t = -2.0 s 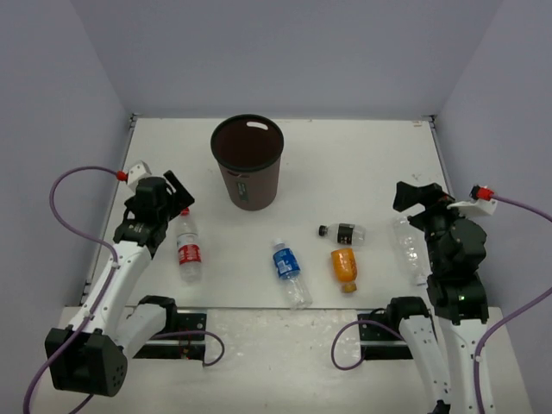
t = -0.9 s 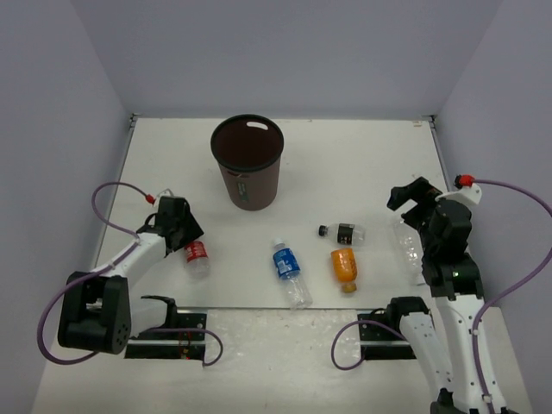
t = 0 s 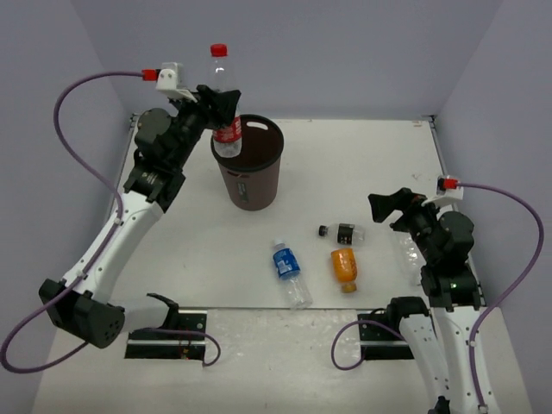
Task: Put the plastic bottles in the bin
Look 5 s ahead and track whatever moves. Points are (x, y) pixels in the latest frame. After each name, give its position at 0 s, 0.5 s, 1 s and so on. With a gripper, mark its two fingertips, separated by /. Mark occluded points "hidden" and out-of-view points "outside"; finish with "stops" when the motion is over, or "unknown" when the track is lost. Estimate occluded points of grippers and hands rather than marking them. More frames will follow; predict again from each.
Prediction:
red-label clear bottle: (224, 103) (237, 109) (242, 156) hidden (242, 167) stops
blue-label clear bottle: (291, 275) (291, 275) (291, 275) (291, 275) (291, 275) (285, 272) (285, 261) (276, 189) (235, 101) (248, 144) (250, 162)
robot's left gripper: (220, 89)/(237, 90) (231, 96)/(254, 97) (224, 95)/(255, 99) (246, 124)/(276, 129) (284, 236)/(312, 248) (271, 267)/(300, 274) (280, 265)/(296, 268) (291, 194)/(309, 200) (222, 94)/(243, 91) (221, 101)/(255, 97) (178, 109)/(215, 101)
robot's right gripper: (371, 194)/(398, 199) (361, 198)/(386, 197) (361, 198)/(387, 198) (370, 193)/(396, 198) (378, 193)/(405, 203) (379, 193)/(407, 203) (380, 193)/(408, 204) (380, 193)/(407, 204) (374, 193)/(401, 202) (364, 208)/(389, 217) (343, 230)/(369, 236)

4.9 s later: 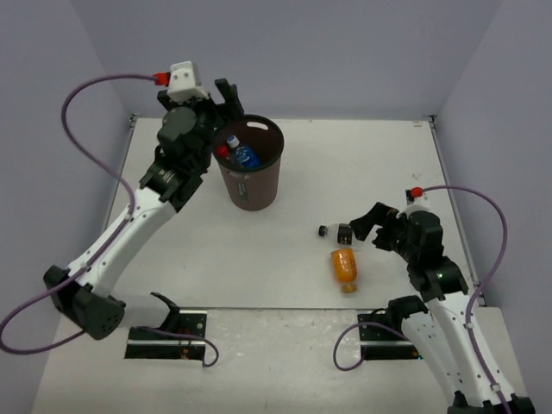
orange bottle: (344, 269) (344, 269) (342, 270) (311, 220) (266, 153) (241, 116) hidden hidden hidden hidden hidden
robot's left gripper: (197, 93)/(234, 86) (176, 163)/(207, 153) (165, 195)/(194, 182) (163, 204)/(190, 188) (164, 206)/(192, 190) stops
robot's right gripper: (351, 222)/(376, 229) (337, 246)/(364, 253) (329, 270)/(350, 273) (301, 218)/(318, 214) (246, 99)/(267, 94) (233, 118)/(255, 111) (246, 131)/(276, 118) (319, 192)/(350, 197) (335, 223)/(351, 248) (341, 220)/(352, 247) (343, 226)/(349, 243)

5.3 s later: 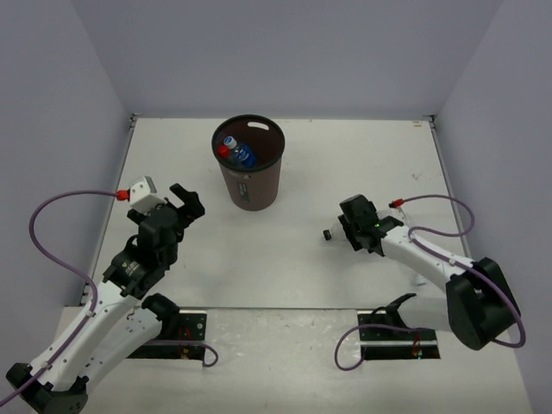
small black-label bottle: (347, 229) (316, 126) (261, 121) (262, 154) stops
unlabelled clear bottle: (411, 249) (411, 249) (411, 249) (411, 249) (411, 249) (410, 250) (407, 250) (398, 252) (399, 254) (404, 254) (406, 254)
robot's left gripper: (166, 208)/(194, 193) (167, 208)/(196, 193) (168, 208)/(197, 193) (173, 208)/(201, 194) (176, 204)/(204, 190) (182, 201)/(211, 189) (169, 199)/(196, 183) (166, 203)/(192, 186) stops
robot's right gripper: (345, 219)/(353, 235) (311, 123)/(331, 123) (251, 122)/(274, 114) (272, 141)/(303, 133) (377, 172)/(402, 189) (414, 208)/(427, 235) (406, 217)/(421, 243) (396, 218)/(415, 241) (391, 223)/(417, 243) (394, 225)/(426, 232) (382, 235)/(414, 236)

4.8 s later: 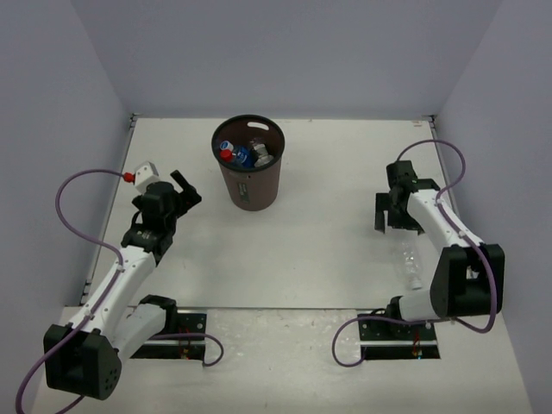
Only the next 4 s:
unlabelled clear bottle: (409, 254) (400, 254) (377, 204) (324, 101) (251, 96) (245, 116) (244, 120) (245, 128) (246, 131)
robot's right gripper: (386, 232)/(418, 233) (391, 242)/(408, 242) (366, 184)/(382, 184) (305, 88)/(321, 73) (228, 86)/(242, 76) (235, 112)/(249, 103) (227, 121)/(251, 105) (240, 100)/(269, 81) (307, 124)/(342, 119)

